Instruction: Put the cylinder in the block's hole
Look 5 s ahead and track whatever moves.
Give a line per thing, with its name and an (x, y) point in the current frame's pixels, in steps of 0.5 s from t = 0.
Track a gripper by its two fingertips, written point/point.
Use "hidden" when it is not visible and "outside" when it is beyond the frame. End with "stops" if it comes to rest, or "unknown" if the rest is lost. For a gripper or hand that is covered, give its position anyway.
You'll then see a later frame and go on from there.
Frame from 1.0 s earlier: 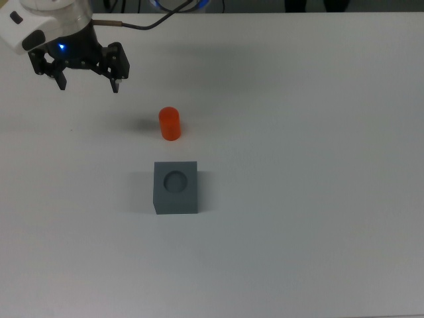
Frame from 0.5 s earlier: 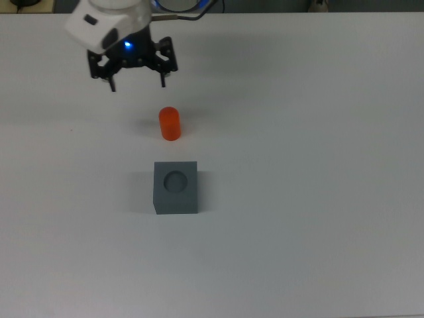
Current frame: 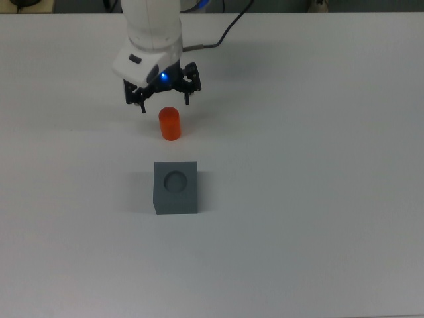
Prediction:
orange cylinder: (170, 124) (170, 124) (170, 125) (174, 117) (166, 148) (167, 163) (170, 168) (170, 171) stops
gripper: (147, 110)/(186, 103) (152, 119)/(188, 111) (160, 121)/(180, 116) (161, 112)/(184, 106) (150, 137)/(174, 133) (152, 157)/(176, 153) (156, 162)/(180, 157) (156, 163)/(180, 158) (156, 169)/(179, 164) (158, 166)/(181, 161) (151, 164)/(186, 157)

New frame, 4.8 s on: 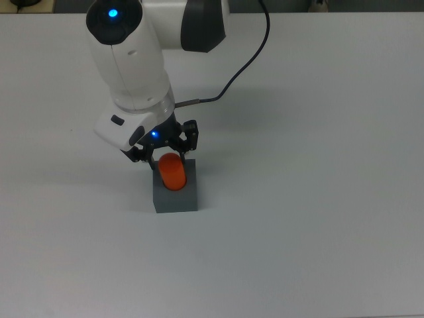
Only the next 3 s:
gripper: (156, 165)/(182, 160) (134, 129)/(180, 120) (108, 88)/(155, 82) (108, 90)/(155, 88) (111, 95)/(158, 92) (112, 97)/(159, 95) (104, 96)/(151, 94)

